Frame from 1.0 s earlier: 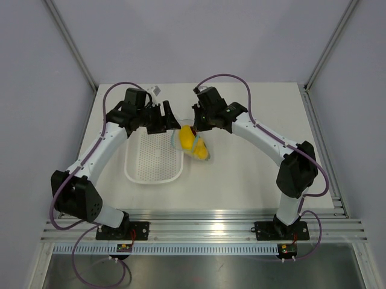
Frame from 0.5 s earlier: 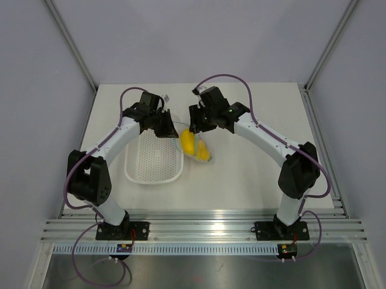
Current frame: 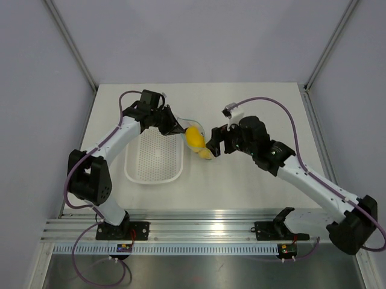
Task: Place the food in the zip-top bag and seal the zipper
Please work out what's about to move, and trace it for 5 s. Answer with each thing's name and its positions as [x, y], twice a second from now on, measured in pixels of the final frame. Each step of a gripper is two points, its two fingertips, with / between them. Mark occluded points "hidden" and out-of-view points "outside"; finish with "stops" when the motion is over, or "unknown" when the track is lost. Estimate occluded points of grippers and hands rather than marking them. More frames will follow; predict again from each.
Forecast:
clear zip-top bag with yellow food: [195, 139] [199, 137] [199, 137] [200, 137] [202, 138] [209, 138] [215, 137] [211, 148] stops
robot's left gripper: [184, 131]/[184, 131] [187, 125]/[187, 125] [188, 125]/[188, 125] [188, 125]/[188, 125] [184, 131]/[191, 125] [174, 114]/[187, 118] [198, 115]/[202, 130] [223, 122]/[222, 135] [227, 131]/[225, 140] [227, 137]/[226, 141] [226, 141]/[226, 141]
robot's right gripper: [207, 144]/[223, 136] [213, 154]/[223, 146] [211, 149]/[215, 146] [212, 148]/[216, 146] [215, 146]/[215, 146] [223, 138]/[223, 138] [223, 137]/[223, 137] [223, 143]/[223, 143] [223, 143]/[223, 143] [223, 143]/[223, 143] [225, 142]/[225, 140]

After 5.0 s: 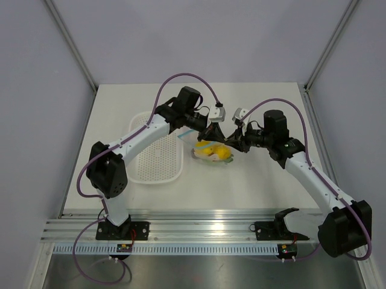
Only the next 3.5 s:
clear zip-top bag with yellow food: [209, 148] [208, 149] [212, 149] [216, 147] [220, 140] [220, 133] [222, 122] [222, 121]
robot's left gripper: [225, 141]/[225, 141] [224, 141]/[224, 141] [220, 140]/[220, 140] [200, 139]/[200, 139] [190, 139]/[190, 139] [196, 124]/[196, 124] [195, 127]/[201, 141] [171, 108]/[188, 119]
robot's right gripper: [225, 142]/[226, 140] [225, 141]/[225, 141] [230, 137]/[230, 137] [239, 128]/[239, 128] [243, 125]/[243, 125] [246, 111]/[246, 111] [250, 115]/[271, 106] [265, 104]/[287, 110]

